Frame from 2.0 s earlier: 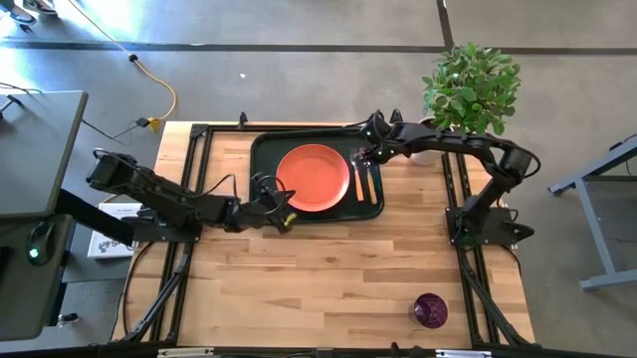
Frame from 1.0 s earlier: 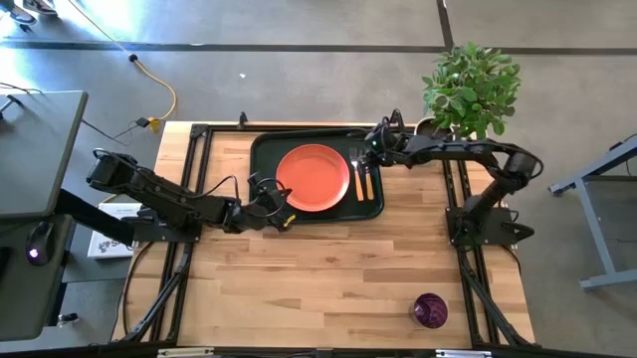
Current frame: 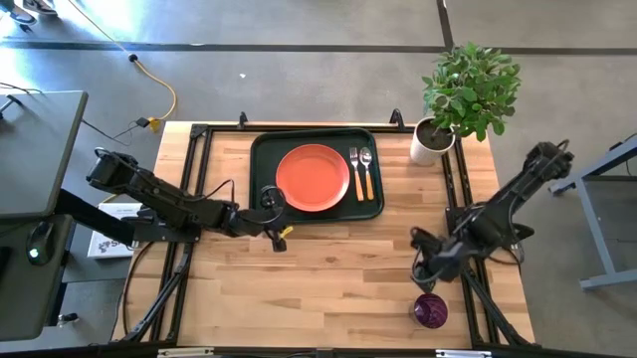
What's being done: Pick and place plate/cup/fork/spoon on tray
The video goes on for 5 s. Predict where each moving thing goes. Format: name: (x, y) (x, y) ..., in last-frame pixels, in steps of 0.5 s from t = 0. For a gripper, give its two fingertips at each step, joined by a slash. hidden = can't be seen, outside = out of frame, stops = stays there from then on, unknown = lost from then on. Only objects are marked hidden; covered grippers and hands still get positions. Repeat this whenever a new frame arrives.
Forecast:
purple cup: (428, 310) (428, 310) (428, 310) (428, 310) (422, 306) (415, 300) (379, 284) (336, 235) (323, 190) (312, 176) (309, 171)
robot's left gripper: (301, 213)/(301, 213) (302, 203)/(303, 204) (303, 194)/(305, 200) (305, 199)/(307, 206) (300, 202)/(302, 209) (297, 204)/(299, 211) (304, 217)/(306, 225) (310, 208)/(313, 223) (308, 181)/(314, 197) (297, 160)/(305, 175) (299, 163)/(304, 173)
robot's right gripper: (412, 276)/(414, 271) (432, 286)/(436, 282) (442, 295)/(446, 289) (435, 293)/(440, 282) (436, 301)/(441, 289) (420, 287)/(420, 286) (380, 270)/(380, 270) (339, 221)/(339, 221) (338, 173)/(338, 173) (324, 174)/(324, 174) (318, 179)/(318, 179)

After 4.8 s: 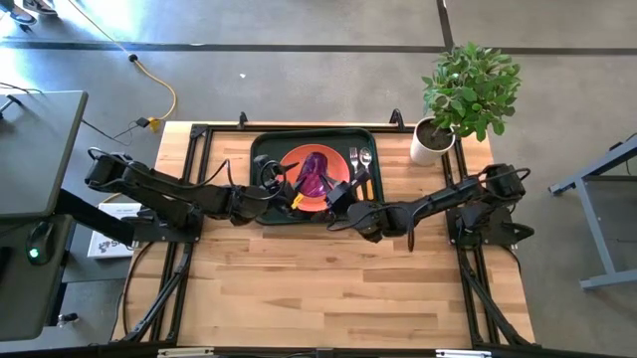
purple cup: (314, 175) (303, 166) (292, 156) (274, 138) (267, 141) stops
robot's left gripper: (298, 161)/(305, 174) (302, 167)/(303, 170) (291, 152)/(291, 152) (265, 126)/(265, 126) (259, 134)/(259, 134) (257, 129)/(261, 131) (261, 115)/(267, 120) (279, 175)/(279, 180) (258, 187)/(258, 187) (248, 194)/(248, 194) (249, 196)/(249, 196)
robot's right gripper: (321, 176)/(321, 176) (315, 182)/(315, 182) (316, 188)/(317, 186) (328, 221)/(333, 213) (333, 221)/(337, 213) (334, 218)/(338, 210) (335, 217)/(338, 210) (329, 248)/(329, 248) (364, 231)/(364, 231) (385, 221)/(385, 221) (396, 216)/(396, 216)

